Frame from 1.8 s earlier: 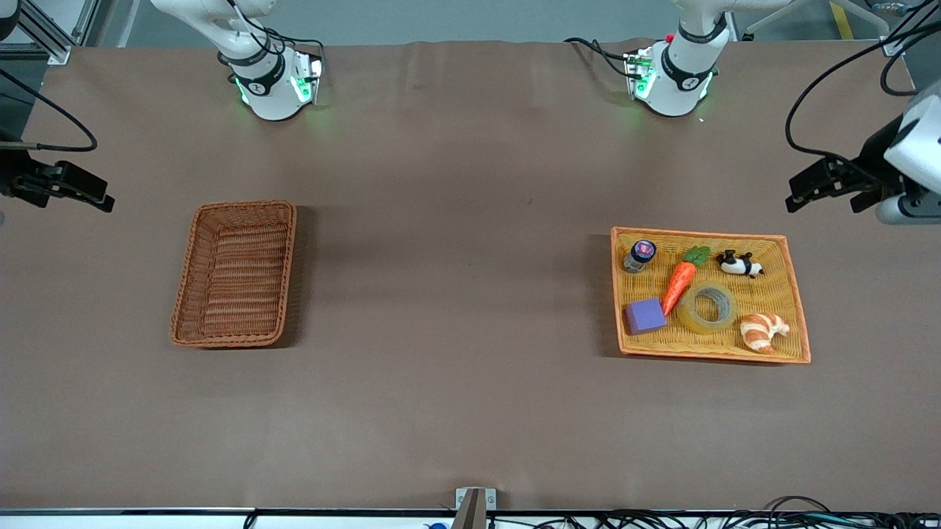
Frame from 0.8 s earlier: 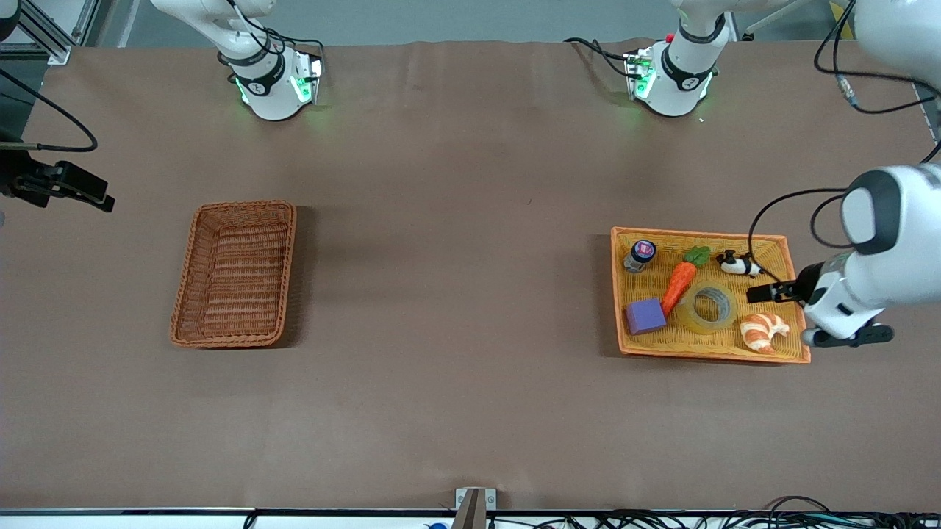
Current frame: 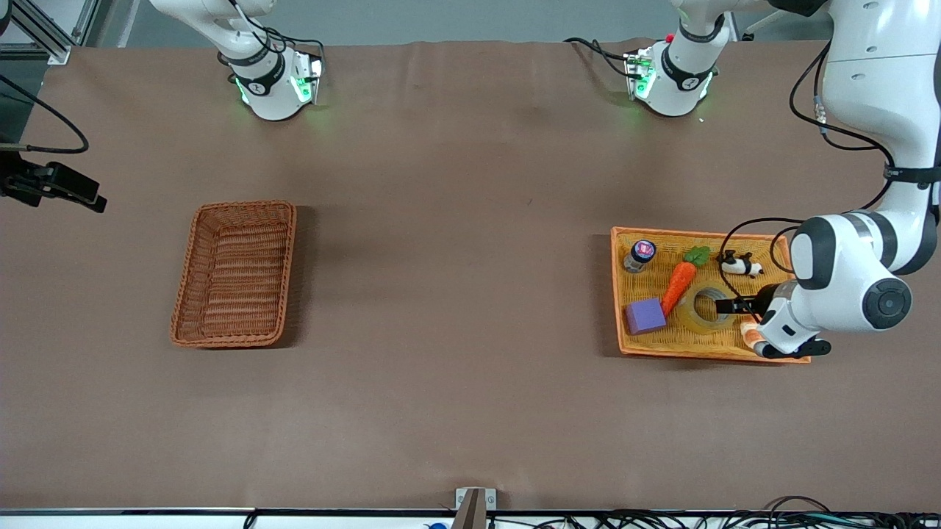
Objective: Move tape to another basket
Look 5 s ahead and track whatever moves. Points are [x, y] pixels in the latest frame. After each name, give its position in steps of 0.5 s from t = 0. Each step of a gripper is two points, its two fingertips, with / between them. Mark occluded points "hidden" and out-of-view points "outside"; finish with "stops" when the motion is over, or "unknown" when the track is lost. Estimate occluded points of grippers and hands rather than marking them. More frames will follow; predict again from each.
yellow tape roll: [707, 307] [707, 307] [707, 307] [704, 312] [604, 291] [483, 285] [453, 289] stops
robot's left gripper: [719, 306]/[756, 302] [718, 306]/[751, 304] [726, 307]/[734, 306] [729, 314]/[738, 315] [635, 291]/[645, 292] [496, 280]/[504, 283] [461, 282]/[469, 284] [462, 284]/[478, 289] [466, 277]/[506, 288] [564, 266]/[615, 272] [688, 209]/[747, 213]
robot's right gripper: [41, 201]/[101, 206] [42, 201]/[102, 206] [42, 201]/[102, 206] [42, 201]/[102, 206] [43, 201]/[102, 206] [43, 201]/[103, 206] [43, 201]/[103, 206] [44, 201]/[104, 206] [70, 207]/[129, 208] [220, 263]/[272, 259] [352, 293]/[398, 291]

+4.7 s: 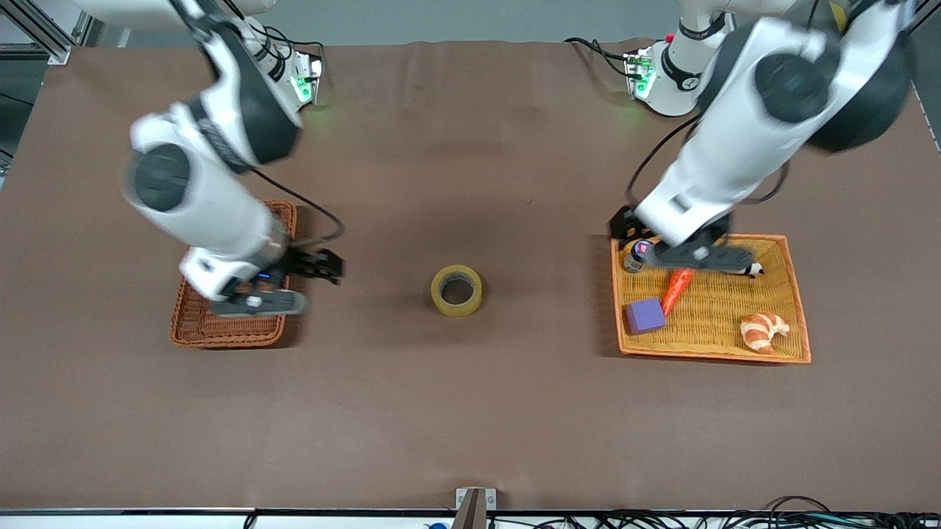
yellow tape roll: [456, 291] [456, 291] [456, 291] [456, 291] [456, 291] [455, 291] [453, 292] [415, 305] [278, 317] [257, 304] [253, 288]
robot's left gripper: [617, 248]/[671, 251] [726, 197]/[786, 200] [748, 197]/[807, 198] [762, 201]/[822, 201] [755, 207]/[813, 207] [748, 214]/[804, 213] [746, 216]/[802, 216] stops
robot's right gripper: [280, 281]/[330, 278] [377, 298]/[419, 294] [401, 305]/[441, 297] [415, 301]/[453, 290] [418, 302]/[454, 291] [423, 302]/[448, 294] [431, 300]/[439, 298] [395, 310]/[404, 309] [244, 325]/[255, 325] [185, 304]/[196, 303] [213, 278]/[222, 276]

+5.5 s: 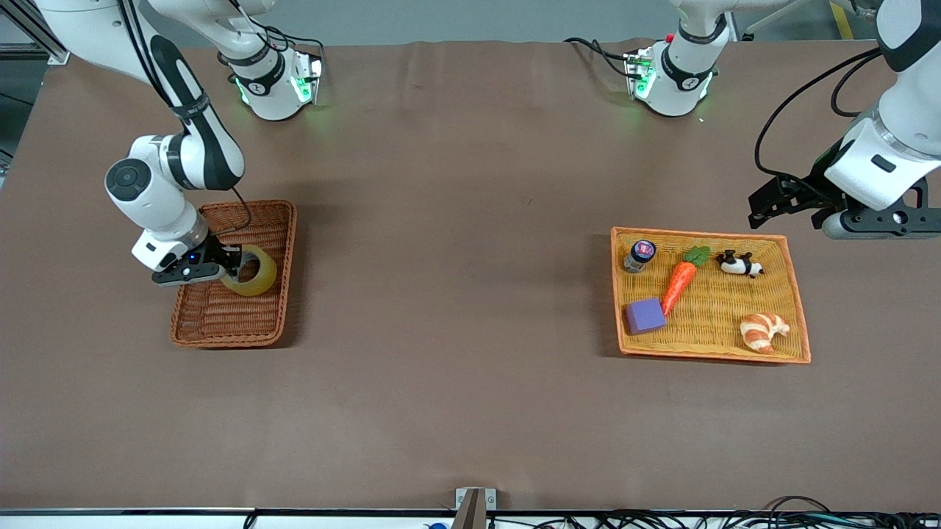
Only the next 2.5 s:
robot's right gripper: [218, 274]/[231, 272] [192, 284]/[233, 277] [135, 274]/[184, 270] [47, 205]/[109, 214] [52, 186]/[111, 195] [51, 189]/[110, 197]

